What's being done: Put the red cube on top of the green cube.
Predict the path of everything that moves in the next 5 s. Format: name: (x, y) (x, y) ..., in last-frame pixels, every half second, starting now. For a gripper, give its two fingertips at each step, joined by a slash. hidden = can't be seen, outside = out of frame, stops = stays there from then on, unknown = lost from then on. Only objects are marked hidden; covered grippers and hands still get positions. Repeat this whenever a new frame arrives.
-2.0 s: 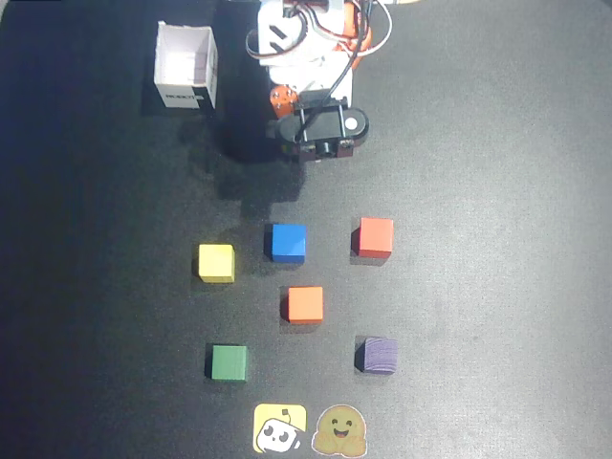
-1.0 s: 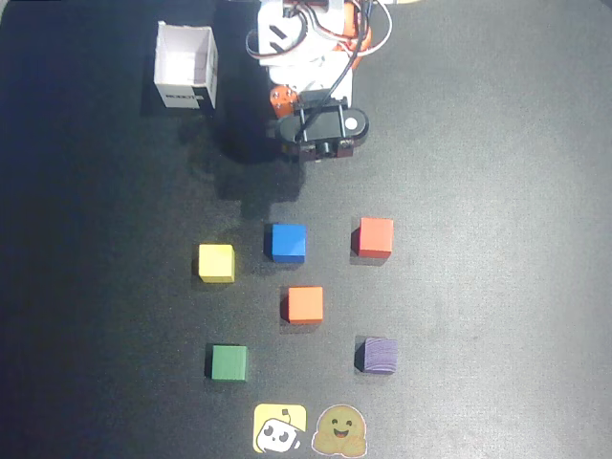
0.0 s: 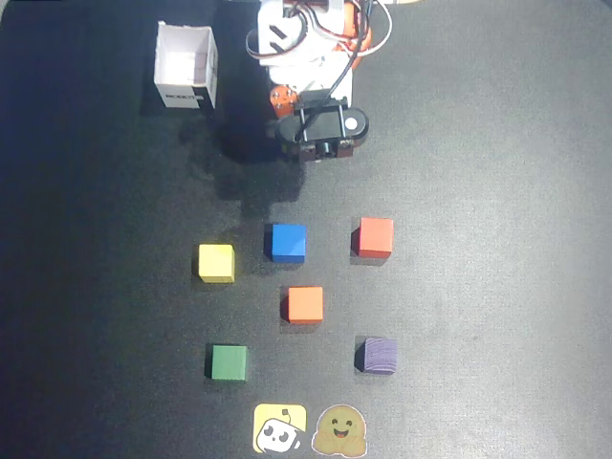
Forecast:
gripper: (312, 157)/(311, 157) (312, 157)/(311, 157) (312, 157)/(311, 157) (312, 157)/(311, 157) (312, 157)/(311, 157) (312, 157)/(311, 157) (312, 157)/(311, 157) (312, 157)/(311, 157) (314, 160)/(313, 160) (321, 166)/(318, 166) (341, 214)/(338, 214)

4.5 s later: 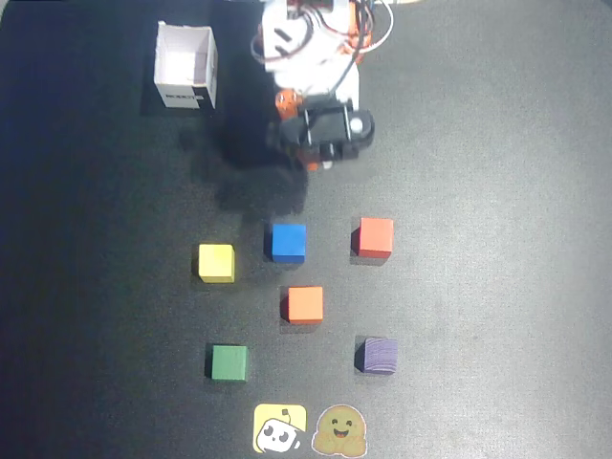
red cube: (376, 237) (376, 237) (376, 237) (376, 237) (376, 237) (376, 237) (377, 237) (377, 235) (364, 207) (307, 188) (252, 209)
gripper: (321, 166)/(318, 166) (341, 214)/(338, 214) (375, 236)/(366, 236) (392, 241)/(365, 242) (394, 242)/(361, 243) (400, 242)/(368, 243) (400, 245)/(375, 245) (398, 242)/(378, 242) (381, 213)/(360, 212) (316, 207)/(295, 202) (272, 225)/(252, 217)

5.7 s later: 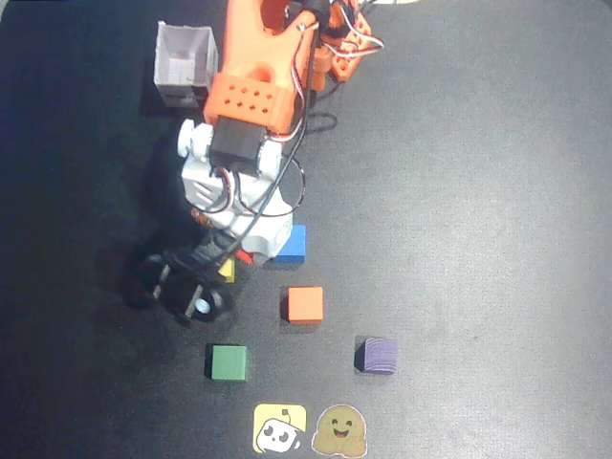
red cube: (241, 243) (229, 262) (228, 260) (234, 263) (230, 291) (226, 319) (223, 332) (224, 342) (223, 351) stops
gripper: (256, 258)/(238, 246) (245, 277)/(224, 272) (248, 268)/(226, 263) (256, 273)/(235, 268) (245, 308)/(223, 302) (240, 335)/(219, 329) (239, 346)/(218, 339) (241, 358)/(221, 350) (237, 369)/(217, 362) (236, 375)/(215, 366) (236, 375)/(213, 365)

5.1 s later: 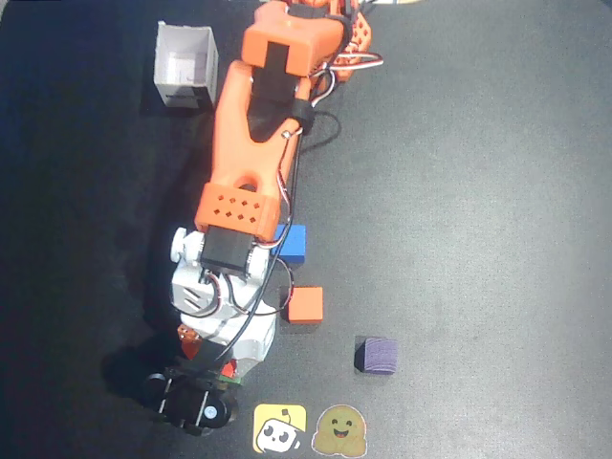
gripper: (236, 375)/(209, 363) (241, 376)/(209, 362) (242, 376)/(209, 361) (242, 371)/(208, 356) (248, 340)/(212, 325) (258, 273)/(248, 270) (273, 213)/(272, 213) (294, 160)/(293, 159) (296, 158)/(295, 158) (304, 173)/(303, 173) (306, 159)/(306, 159)

